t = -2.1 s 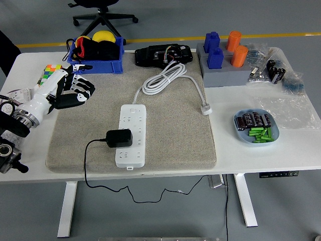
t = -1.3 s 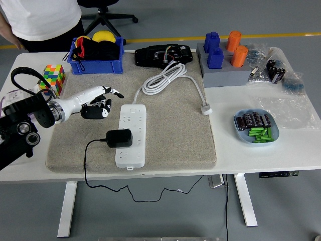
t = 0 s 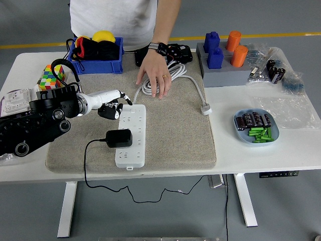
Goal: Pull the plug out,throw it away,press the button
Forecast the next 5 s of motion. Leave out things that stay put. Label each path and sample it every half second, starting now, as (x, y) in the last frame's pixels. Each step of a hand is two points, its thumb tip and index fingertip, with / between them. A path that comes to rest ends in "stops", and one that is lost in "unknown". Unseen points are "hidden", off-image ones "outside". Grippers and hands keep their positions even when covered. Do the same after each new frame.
black power adapter plug: (119, 138) (119, 138) (119, 138) (119, 138) (120, 139) (121, 136) (120, 129) (103, 111) (98, 120) (95, 120) (95, 120)
white and black robot hand: (121, 104)/(132, 104) (116, 88)/(128, 86) (113, 128)/(124, 104) (117, 147)/(129, 121) (121, 149)/(133, 128) (125, 143)/(132, 126) (123, 135)/(127, 119) (104, 115)/(108, 100) (101, 123)/(107, 103) (109, 120)/(115, 89) (130, 112)/(136, 92)
human hand with watch and ring: (137, 84)/(153, 97) (135, 96)/(155, 110) (135, 99)/(152, 113) (134, 98)/(147, 110) (133, 97)/(139, 105) (133, 97)/(137, 107) (133, 97)/(136, 106) (134, 96)/(139, 106) (133, 96)/(146, 108) (133, 94)/(146, 106) (133, 95)/(141, 105)

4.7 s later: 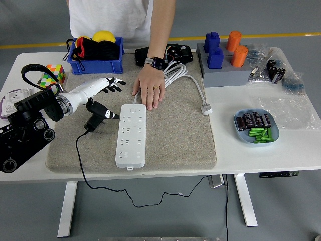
white and black robot hand: (119, 117)/(125, 83) (138, 108)/(143, 97) (130, 102)/(139, 106) (127, 105)/(135, 109) (126, 106)/(133, 111) (127, 102)/(136, 107) (121, 86)/(128, 85) (95, 68)/(97, 56) (56, 64)/(44, 49) (42, 62)/(30, 48) (49, 70)/(39, 58)
human hand with watch and ring: (133, 95)/(144, 106) (133, 95)/(139, 104) (133, 95)/(138, 104) (133, 95)/(138, 104) (134, 96)/(138, 104) (134, 95)/(138, 104) (130, 77)/(136, 84) (123, 40)/(131, 44) outside outside outside

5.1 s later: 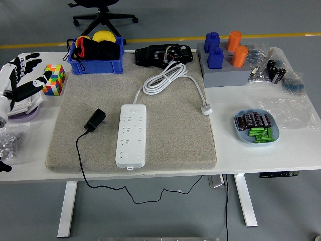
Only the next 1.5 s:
white and black robot hand: (51, 72)/(41, 61) (51, 76)/(43, 66) (50, 77)/(43, 69) (47, 78)/(41, 71)

